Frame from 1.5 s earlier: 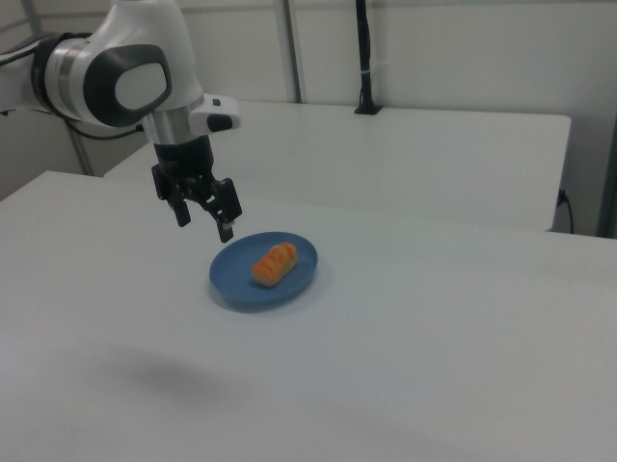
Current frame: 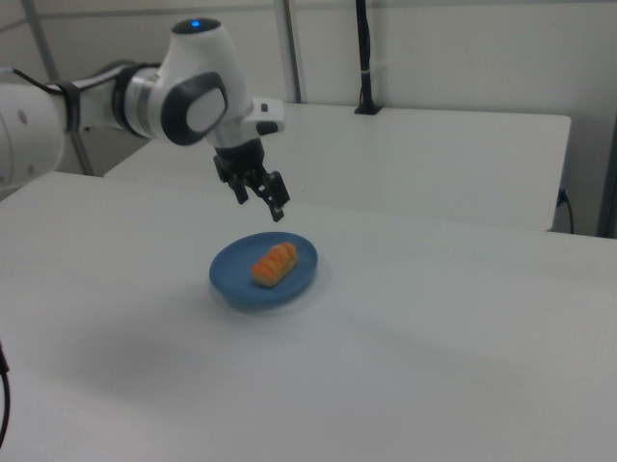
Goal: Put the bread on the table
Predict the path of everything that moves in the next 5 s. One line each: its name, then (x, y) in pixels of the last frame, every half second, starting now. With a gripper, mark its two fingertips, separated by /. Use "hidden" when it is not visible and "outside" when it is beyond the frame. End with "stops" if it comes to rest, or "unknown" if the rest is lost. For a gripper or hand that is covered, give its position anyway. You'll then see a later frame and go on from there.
bread roll: (275, 265) (275, 265) (274, 264) (273, 264) (274, 261) (281, 243) (288, 226) (311, 232) (370, 292) (395, 344) (415, 395)
gripper: (279, 218)/(247, 202) (294, 240)/(263, 225) (288, 260)/(258, 246) (284, 268)/(263, 258) (278, 266)/(273, 264) (278, 252)/(275, 251) (274, 218)/(270, 217) (319, 222)/(315, 221) (372, 288)/(367, 287) (414, 367)/(408, 366) (433, 415)/(427, 414)

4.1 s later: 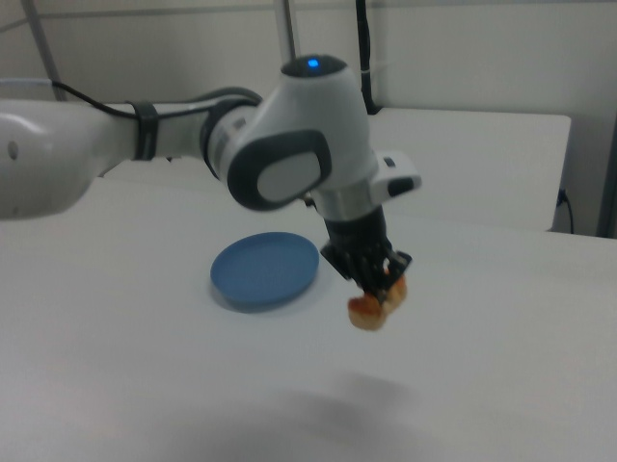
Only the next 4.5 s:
bread roll: (378, 300) (398, 351) (418, 401) (429, 430) stops
gripper: (382, 300)/(377, 299) (417, 375)/(412, 374) (436, 421)/(430, 420) (444, 436)/(433, 435) (469, 442)/(412, 433) (474, 443)/(413, 432) (438, 367)/(384, 347) (293, 253)/(253, 239) (209, 229)/(171, 219) (214, 231)/(177, 220)

